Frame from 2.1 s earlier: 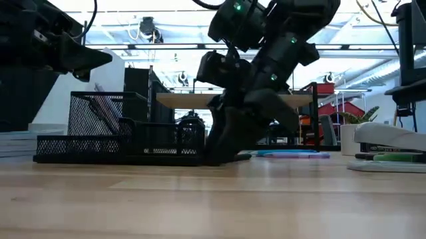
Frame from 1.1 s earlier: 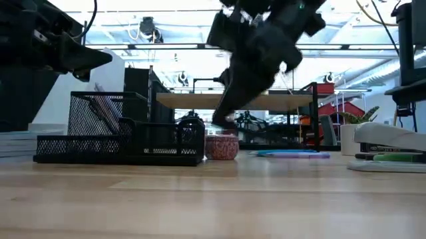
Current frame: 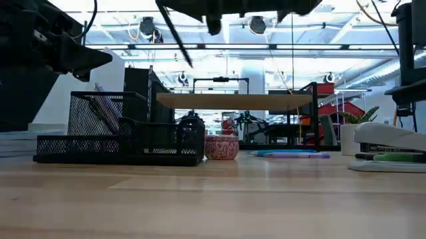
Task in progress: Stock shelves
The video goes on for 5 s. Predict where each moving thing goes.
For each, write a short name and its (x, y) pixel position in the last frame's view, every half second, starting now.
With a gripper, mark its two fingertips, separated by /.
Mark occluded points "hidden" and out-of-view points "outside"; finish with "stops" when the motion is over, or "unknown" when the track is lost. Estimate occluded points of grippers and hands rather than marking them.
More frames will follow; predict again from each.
black pen: (174, 33) (155, 61) (136, 89) (118, 113) (109, 119) stops
right gripper: (160, 3)/(158, 1) (142, 32)/(142, 29) (125, 60)/(126, 58) (112, 82)/(116, 79) (131, 74)/(138, 69) (210, 64)/(207, 55) (297, 106)/(295, 102) (305, 138)/(301, 134) (315, 159)/(308, 153) stops

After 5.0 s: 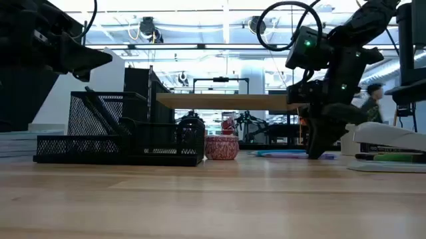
purple pen: (299, 156) (298, 156) (297, 156) (298, 157) (298, 157) (298, 157) (295, 134) (273, 97) (222, 38) (190, 3) (186, 3)
left gripper: (112, 58)/(111, 56) (112, 58)/(111, 56) (112, 57)/(111, 55) (112, 51)/(111, 48) (112, 52)/(111, 49) (113, 52)/(111, 50) (113, 50)/(111, 47) (116, 44)/(114, 39) (125, 34)/(121, 23) (140, 28)/(136, 14) (165, 27)/(163, 15)
right gripper: (313, 159)/(310, 156) (312, 159)/(309, 156) (308, 155)/(306, 152) (303, 140)/(301, 136) (299, 150)/(296, 146) (295, 161)/(292, 157) (293, 137)/(291, 134) (292, 123)/(290, 121) outside outside outside

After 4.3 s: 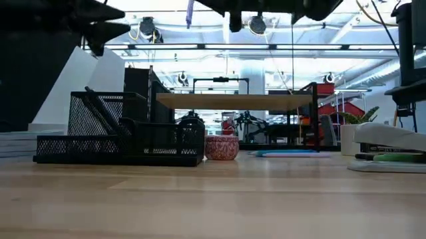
purple pen: (191, 3) (188, 3) (184, 4) (182, 4) (180, 3) (178, 3) (178, 3) (178, 3) (177, 2) (176, 2) (162, 37)
left gripper: (130, 28)/(125, 14) (155, 27)/(152, 14) (180, 26)/(179, 15) (189, 24)/(189, 15) (187, 21)/(187, 15) (186, 19)/(186, 15) (186, 16)/(186, 13) (186, 16)/(186, 13) (185, 14)/(184, 9) (169, 16)/(167, 10) (141, 29)/(139, 16)
right gripper: outside outside (184, 2)/(186, 1) (188, 7)/(191, 1) (193, 14)/(197, 0) (192, 14)/(200, 0) (177, 20)/(183, 0) (168, 13)/(174, 0) (167, 11)/(170, 1) (163, 8)/(165, 1) (147, 33)/(150, 30)

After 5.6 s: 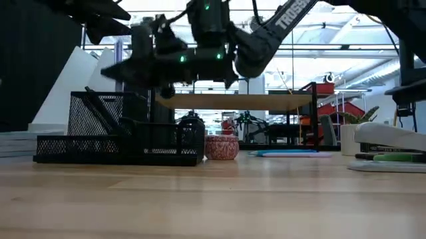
purple pen: (119, 75) (117, 93) (116, 110) (115, 118) stops
pale pink pen: (297, 155) (297, 155) (297, 155) (297, 155) (297, 155) (297, 155) (297, 155) (297, 155) (301, 156) (306, 158) (307, 158)
left gripper: (132, 31)/(130, 17) (133, 31)/(131, 17) (133, 31)/(131, 17) (134, 31)/(131, 17) (134, 31)/(131, 17) (134, 31)/(131, 17) (134, 31)/(131, 17) (134, 31)/(131, 17) (134, 31)/(131, 17) (138, 34)/(135, 20) (145, 40)/(142, 27)
right gripper: (100, 72)/(104, 70) (127, 65)/(127, 59) (154, 58)/(150, 48) (214, 74)/(210, 65) (286, 106)/(282, 102) (309, 143)/(305, 138) (319, 159)/(316, 154) (320, 159)/(317, 155) (323, 158)/(321, 154) (324, 153)/(321, 149) (311, 146)/(308, 142)

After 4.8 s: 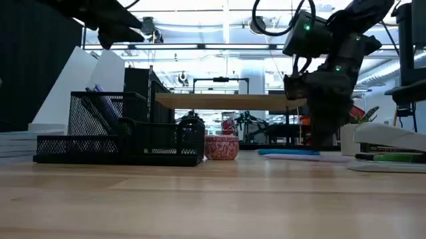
pale pink pen: (307, 158) (307, 158) (307, 158) (307, 158) (304, 159) (304, 159) (304, 159) (304, 159) (303, 159) (303, 159) (283, 125)
left gripper: (144, 39)/(142, 25) (145, 42)/(143, 29) (145, 42)/(143, 29) (145, 42)/(143, 29) (146, 41)/(144, 28) (160, 35)/(158, 21) (172, 37)/(170, 25) (175, 42)/(174, 30) stops
right gripper: (317, 147)/(314, 144) (302, 143)/(298, 139) (307, 158)/(305, 154) (308, 161)/(307, 157) (305, 141)/(304, 138) (297, 128)/(295, 124) (283, 110)/(280, 104) (289, 123)/(286, 117) (309, 146)/(306, 142) (327, 160)/(326, 157) (310, 133)/(308, 129)

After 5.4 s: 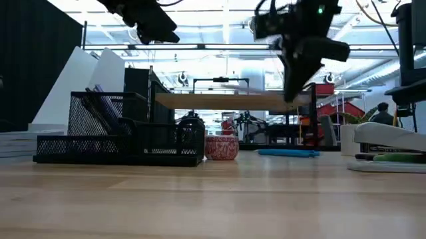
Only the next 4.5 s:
pale pink pen: (264, 92) (247, 76) (240, 73) (241, 72) (241, 67) hidden hidden hidden hidden (164, 25)
left gripper: (179, 40)/(176, 27) (208, 59)/(207, 42) (224, 76)/(224, 62) (225, 76)/(226, 67) (223, 71)/(224, 65) outside outside outside outside (168, 9)/(174, 8)
right gripper: (288, 102)/(286, 98) (271, 88)/(269, 84) (264, 86)/(263, 82) (268, 74)/(266, 70) (279, 44)/(275, 40) (269, 17)/(270, 13) outside outside outside outside

